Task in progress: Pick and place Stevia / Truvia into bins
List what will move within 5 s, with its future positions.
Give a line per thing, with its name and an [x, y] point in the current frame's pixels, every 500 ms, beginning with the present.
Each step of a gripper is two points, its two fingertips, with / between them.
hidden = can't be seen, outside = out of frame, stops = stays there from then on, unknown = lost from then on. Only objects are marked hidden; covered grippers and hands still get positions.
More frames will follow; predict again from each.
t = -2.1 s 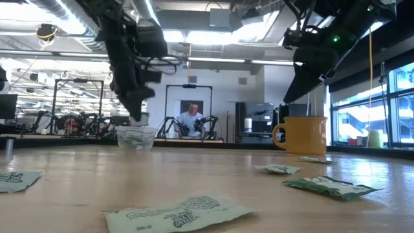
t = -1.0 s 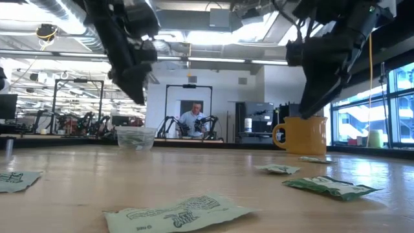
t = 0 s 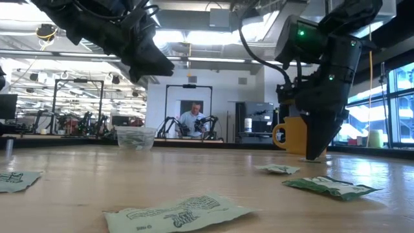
light green sweetener packet: [314, 160] [284, 128] [253, 97] [239, 81] [225, 65] [216, 56] [216, 60] [187, 88] [158, 112] [141, 123] [140, 127]
robot's left gripper: [173, 74]/[173, 69] [172, 74]/[173, 69] [186, 77]/[187, 70] [206, 71]/[207, 58] [214, 68]/[215, 53] [214, 66]/[215, 56] [215, 60]/[215, 59] [191, 84]/[191, 84] [148, 113]/[148, 113] [138, 119]/[138, 119] [133, 121]/[134, 121]
robot's right gripper: [312, 165]/[314, 164] [312, 157]/[312, 157] [248, 98]/[248, 98] [222, 59]/[222, 60] [220, 58]/[221, 59] [216, 53]/[216, 53] [217, 54]/[217, 54] [253, 54]/[254, 56] [272, 74]/[274, 77] stops

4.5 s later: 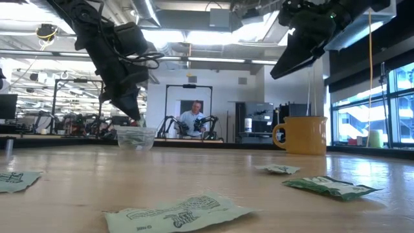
light green sweetener packet: [141, 123] [140, 127] [139, 131] stops
light green sweetener packet: [278, 169] [278, 169] [278, 169] [278, 169] [276, 169] [268, 161] [247, 121] [225, 81] [214, 64] [209, 61] [205, 60]
robot's left gripper: [138, 119]/[138, 119] [133, 121]/[134, 121] [134, 113]/[135, 113] [178, 71]/[178, 69] [181, 54]/[181, 52] [181, 56]/[181, 53] [181, 56]/[181, 53] [185, 70]/[187, 60] [201, 67]/[205, 52] [202, 72]/[206, 58] [205, 66]/[205, 65]
robot's right gripper: [272, 75]/[273, 77] [272, 75]/[273, 78] [274, 76]/[275, 79] [279, 102]/[270, 108] [284, 151]/[271, 151] [285, 172]/[277, 171] [281, 167]/[281, 167] [226, 71]/[226, 71] [218, 64]/[218, 64] [214, 58]/[214, 58] [210, 53]/[210, 52]

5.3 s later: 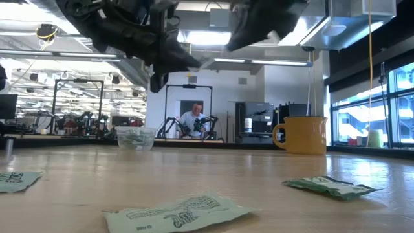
light green sweetener packet: [202, 63] [149, 103] [142, 121] [138, 129] [137, 133] stops
light green sweetener packet: [14, 181] [14, 181] [14, 181] [14, 181] [14, 181] [14, 181] [13, 181] [11, 181] [21, 175] [125, 74] [132, 99]
robot's left gripper: [201, 68]/[201, 67] [146, 107]/[146, 107] [137, 125]/[137, 125] [132, 128]/[136, 126] [143, 101]/[147, 100] [152, 82]/[145, 77] [76, 127]/[45, 122] [24, 188]/outside [21, 191]/[11, 192] [126, 76]/[126, 76] [143, 92]/[143, 92]
robot's right gripper: [227, 50]/[226, 46] [278, 70]/[278, 68] [281, 80]/[281, 78] [281, 80]/[281, 78] [282, 81]/[282, 79] [282, 82]/[282, 80] [284, 92]/[284, 90] stops

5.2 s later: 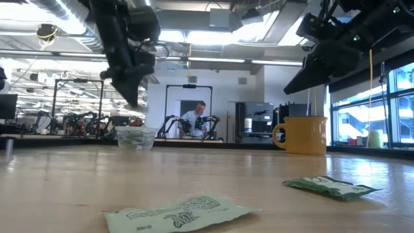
light green sweetener packet: [135, 109] [135, 117] [135, 125] [136, 132] stops
dark green and white packet: [331, 188] [331, 188] [331, 188] [331, 188] [331, 188] [330, 187] [326, 184] [322, 181] [263, 105] [210, 57] [197, 48]
robot's left gripper: [135, 105]/[135, 105] [135, 119]/[135, 119] [132, 123]/[134, 123] [158, 99]/[160, 98] [195, 51]/[194, 46] [183, 9]/outside [183, 11]/[179, 0] [181, 16]/[178, 5] [186, 31]/[187, 19] [189, 57]/[193, 42] [191, 63]/[195, 50]
robot's right gripper: [285, 92]/[285, 91] [285, 92]/[285, 91] [285, 92]/[285, 91] [285, 92]/[284, 91] [284, 82]/[280, 84] [296, 80]/[281, 83] [316, 159]/[289, 153] [314, 182]/[307, 180] [246, 83]/[245, 83] [215, 55]/[215, 54] [198, 41]/[199, 41]

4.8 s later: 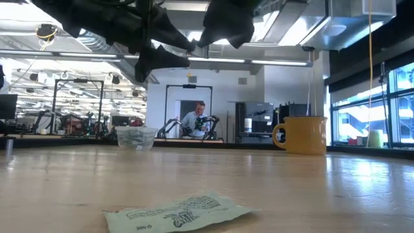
dark green and white packet: [198, 49] [195, 47] [182, 59] [140, 104] [139, 115] [137, 126] [136, 132] [136, 132] [136, 132] hidden [136, 132]
light green sweetener packet: [176, 215] [176, 215] [176, 215] [176, 215] [176, 215] [176, 215] [176, 215] [176, 215] [178, 215] [188, 216] [210, 201]
robot's left gripper: [190, 64]/[194, 50] [194, 55]/[195, 50] [186, 58]/[186, 58] [139, 109]/[140, 109] [135, 130]/[137, 129] [141, 113]/[145, 111] [168, 63]/[164, 53] [196, 86]/[182, 68] [222, 158]/[205, 159] [211, 219]/[194, 232] [204, 228]/[200, 232]
robot's right gripper: [202, 45]/[202, 44] [197, 41]/[198, 41] [225, 37]/[228, 34] [283, 62]/[285, 60] [288, 77]/[290, 74] [287, 77]/[289, 74] [287, 77]/[289, 74] [285, 76]/[287, 74] [288, 79]/[289, 76] stops

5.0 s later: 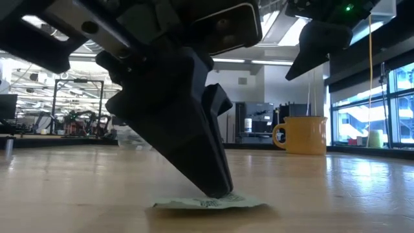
light green sweetener packet: [210, 201] [188, 192] [162, 166] [153, 164] [146, 165] [148, 165] [148, 147] [146, 88] [146, 106] [143, 126] [139, 129]
robot's left gripper: [204, 228]/[200, 232] [193, 215]/[185, 220] [160, 178]/[156, 181] [169, 139]/[165, 142] [160, 141]/[154, 142] [154, 166]/[150, 169] [148, 160]/[148, 160] [150, 78]/[150, 78] [148, 107]/[148, 107] [146, 124]/[146, 124] [142, 127]/[143, 127]
robot's right gripper: [288, 79]/[289, 77] [288, 79]/[289, 77] [288, 79]/[290, 77] [289, 79]/[290, 77] [289, 79]/[290, 77] [288, 79]/[290, 77] [288, 79]/[290, 77] [289, 80]/[291, 78] [297, 84]/[298, 81] stops

